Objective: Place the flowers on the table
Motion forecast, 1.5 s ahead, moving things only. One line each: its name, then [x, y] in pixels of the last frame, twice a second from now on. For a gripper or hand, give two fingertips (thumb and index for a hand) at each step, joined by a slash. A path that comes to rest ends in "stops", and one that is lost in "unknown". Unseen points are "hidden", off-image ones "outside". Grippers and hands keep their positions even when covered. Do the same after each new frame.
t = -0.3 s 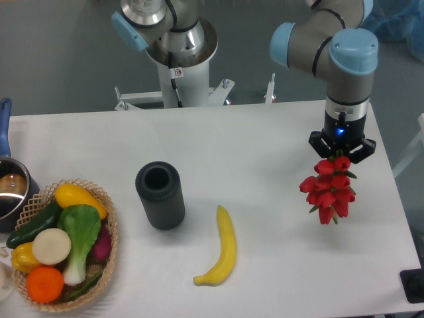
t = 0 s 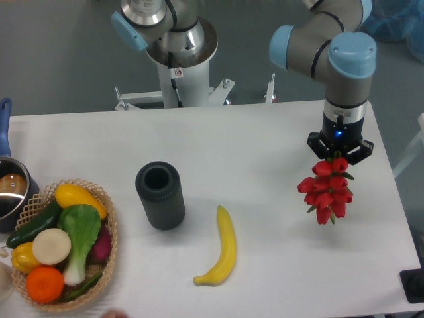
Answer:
red tulip bouquet: [327, 189] [310, 201] [291, 206] [281, 207]
dark ribbed cylindrical vase: [160, 195] [160, 195] [156, 219] [142, 245]
robot gripper: [333, 162]/[342, 164] [318, 178]/[327, 180] [301, 185]/[311, 188] [288, 185]/[327, 196]
human hand: outside [178, 215]/[127, 192] [174, 230]/[129, 207] [161, 259]/[113, 236]

